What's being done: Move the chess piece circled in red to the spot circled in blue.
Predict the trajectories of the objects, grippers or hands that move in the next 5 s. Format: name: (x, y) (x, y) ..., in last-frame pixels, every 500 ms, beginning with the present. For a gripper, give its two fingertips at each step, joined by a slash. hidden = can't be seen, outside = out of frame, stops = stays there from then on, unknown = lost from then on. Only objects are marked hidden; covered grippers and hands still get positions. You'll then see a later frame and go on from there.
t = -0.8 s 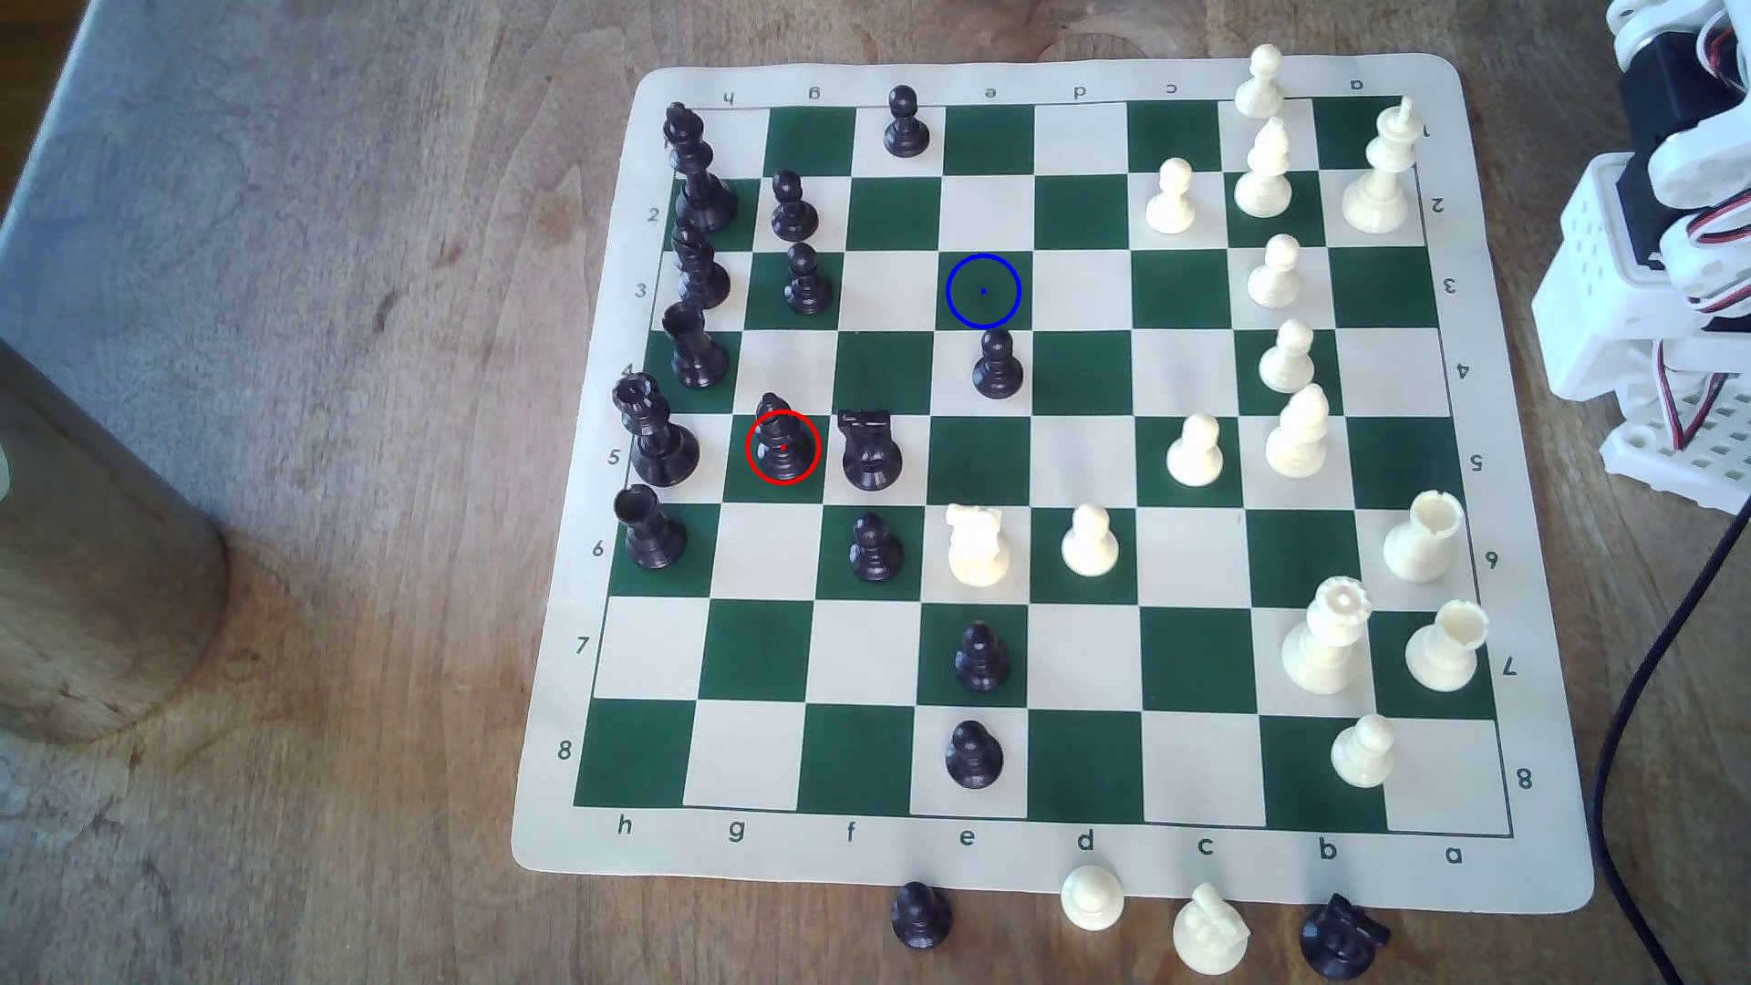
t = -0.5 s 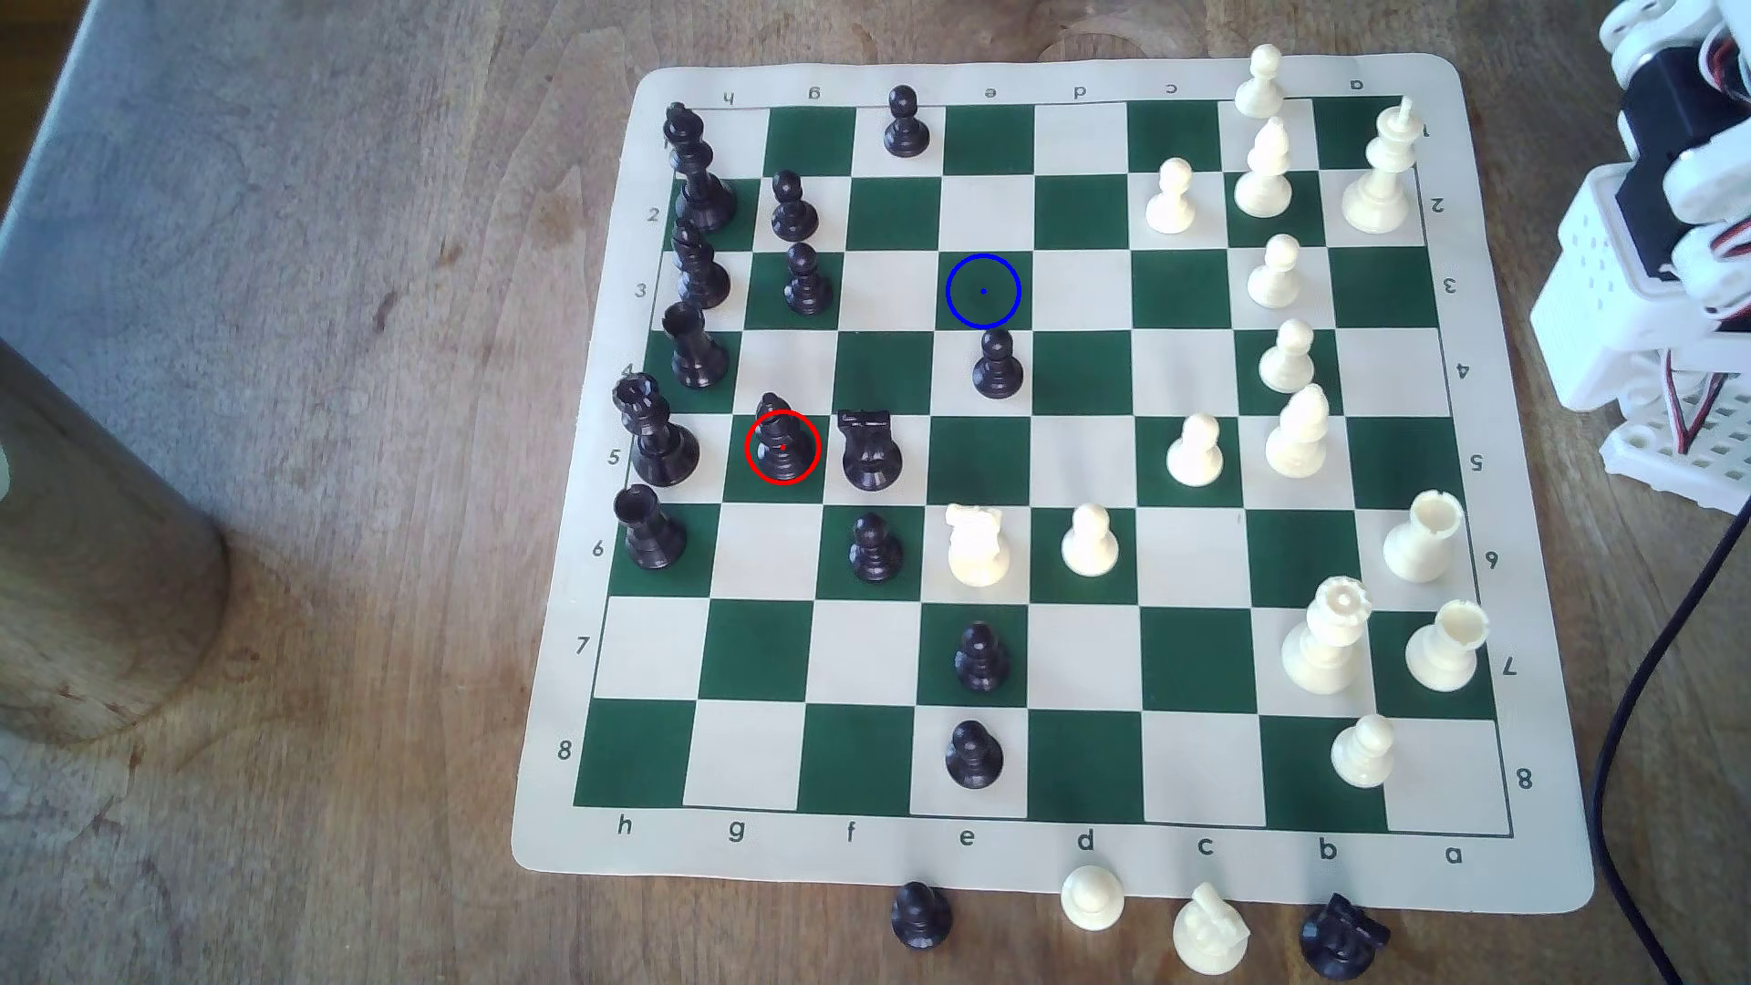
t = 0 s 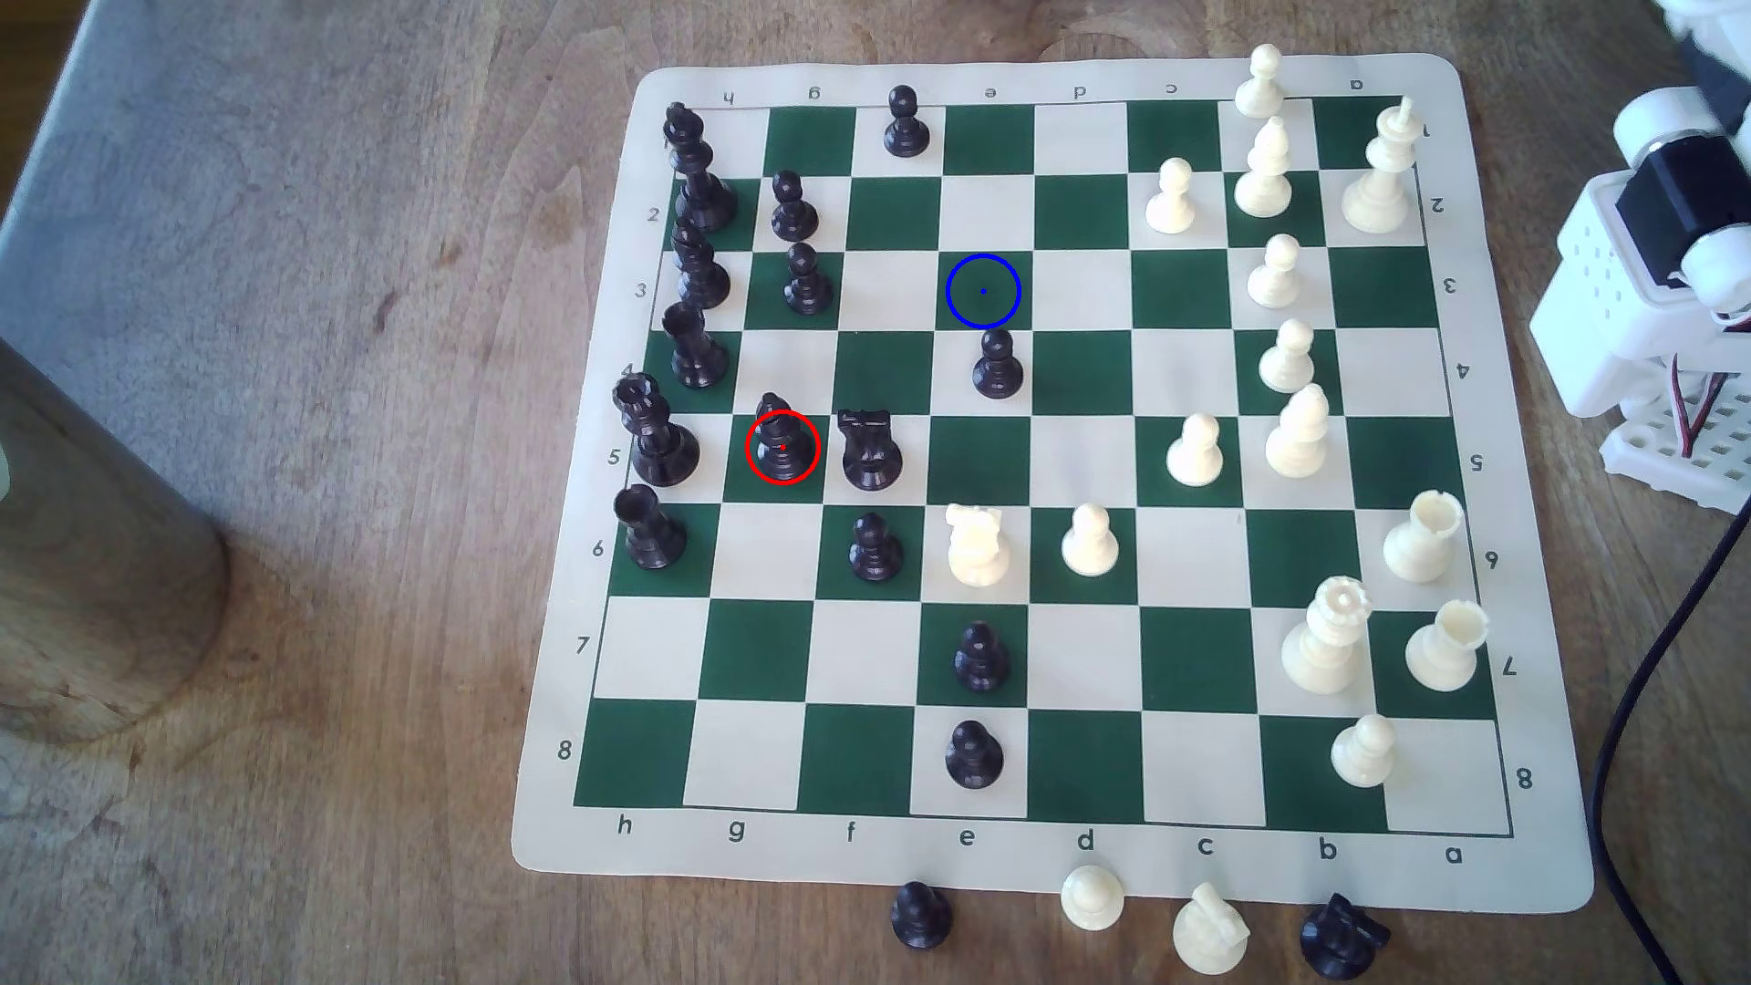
black chess bishop: (783, 440) (783, 440) (783, 440) (783, 440) (783, 440) (783, 440) (783, 440) (783, 440) (783, 440) (774, 420) (769, 320)
gripper: outside outside (962, 169)/(963, 172) (859, 233)/(856, 244) (791, 316)/(784, 345) (771, 339)/(758, 376) (761, 378)/(748, 414) (781, 403)/(770, 438) (762, 414)/(752, 447) (762, 420)/(758, 436) (747, 263)/(740, 278)

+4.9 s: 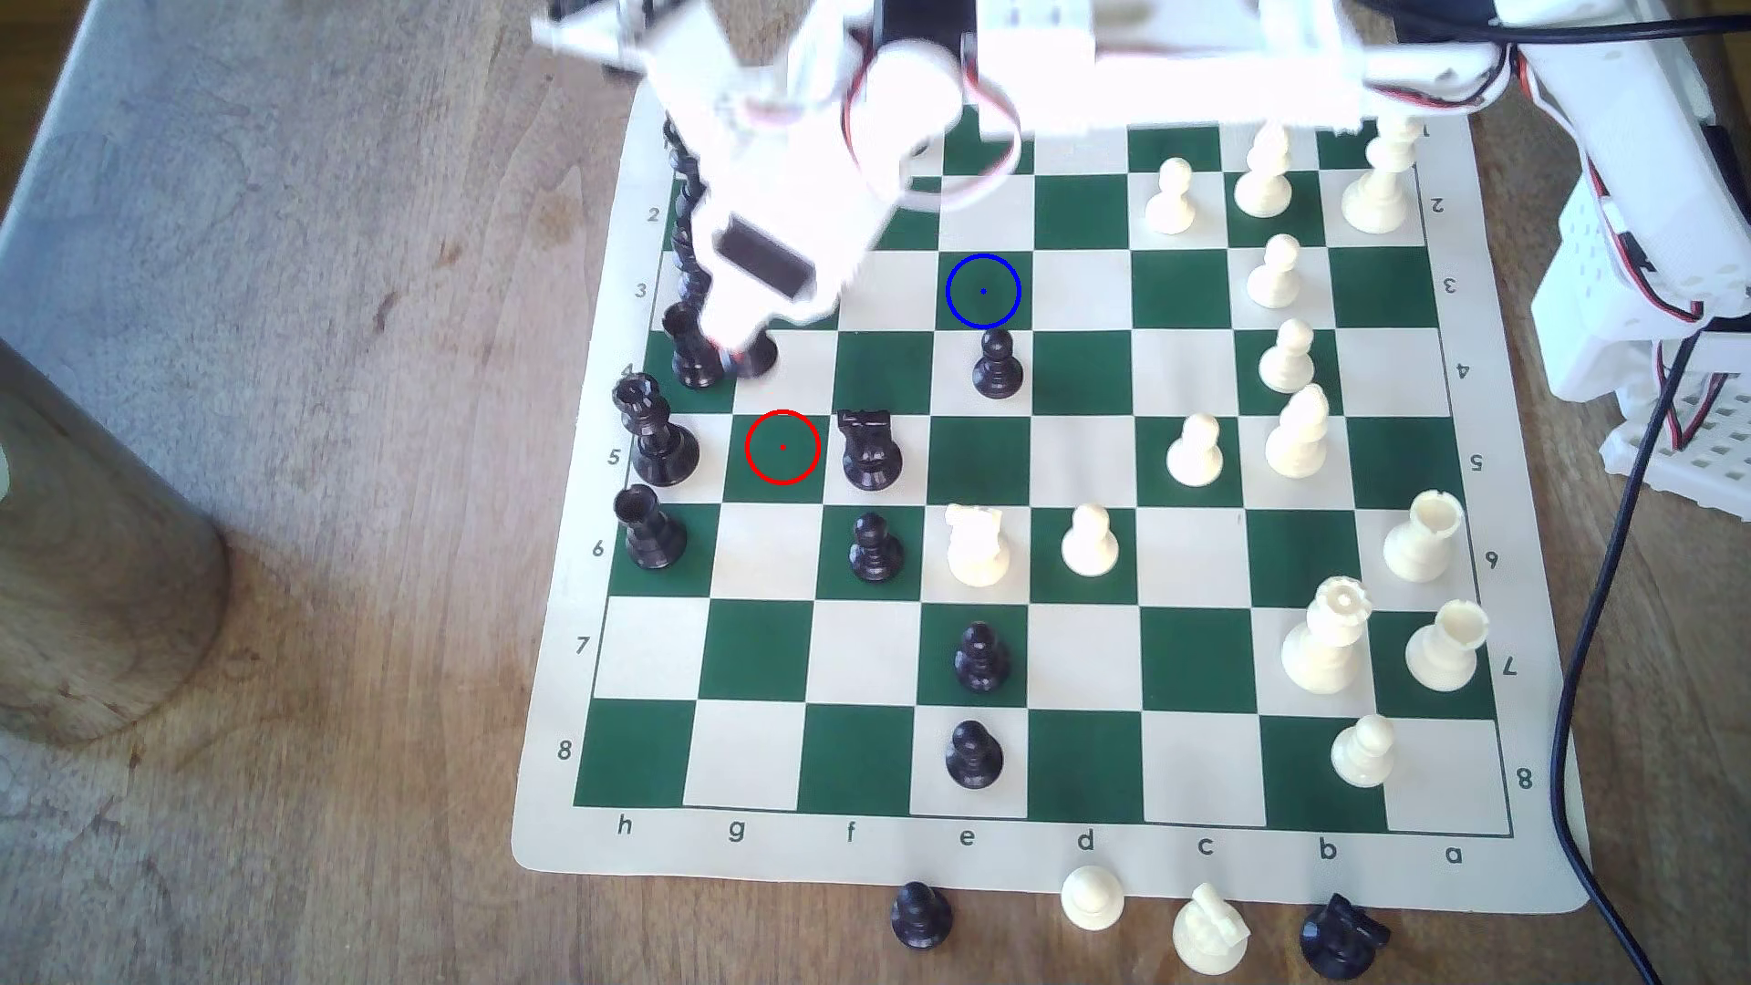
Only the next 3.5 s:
black chess bishop: (741, 337) (881, 252) (970, 220) (970, 238) (972, 259) stops
gripper: (730, 308)/(723, 323) (847, 206)/(840, 221) (965, 180)/(958, 194) (938, 193)/(932, 207) (950, 225)/(943, 239) (950, 242)/(943, 256) (955, 246)/(943, 273) (1002, 255)/(989, 288)

